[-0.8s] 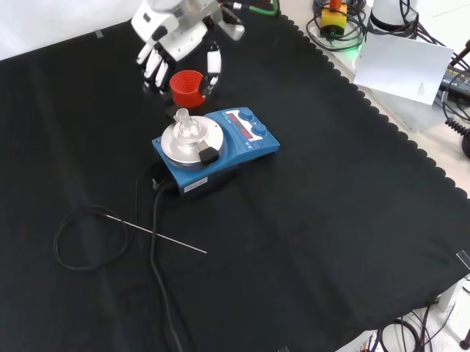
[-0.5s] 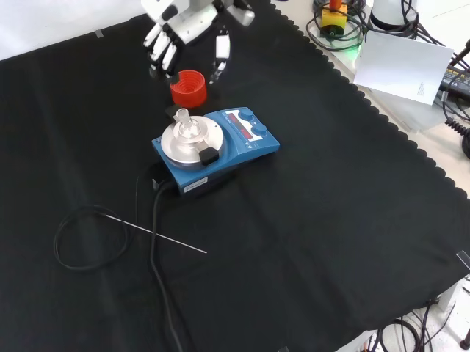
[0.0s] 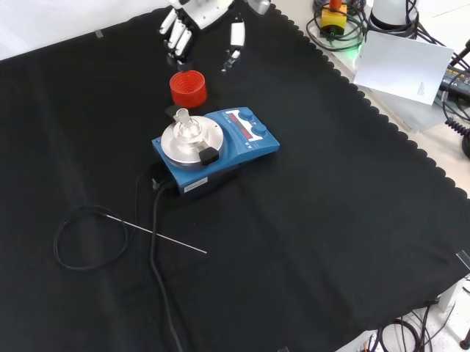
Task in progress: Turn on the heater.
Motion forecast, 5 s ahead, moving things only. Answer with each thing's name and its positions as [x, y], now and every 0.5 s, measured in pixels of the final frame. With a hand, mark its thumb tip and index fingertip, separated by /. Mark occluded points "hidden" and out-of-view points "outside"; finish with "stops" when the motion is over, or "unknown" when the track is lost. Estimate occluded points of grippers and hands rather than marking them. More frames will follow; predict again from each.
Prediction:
white and black robot hand: [223, 71]/[184, 68] [242, 74]/[203, 75] [260, 77]/[222, 82] [277, 82]/[240, 91] [285, 94]/[251, 107] [290, 101]/[256, 116] [291, 103]/[256, 119] [290, 105]/[256, 121] [289, 107]/[256, 122] [289, 109]/[256, 124] [289, 110]/[256, 126]

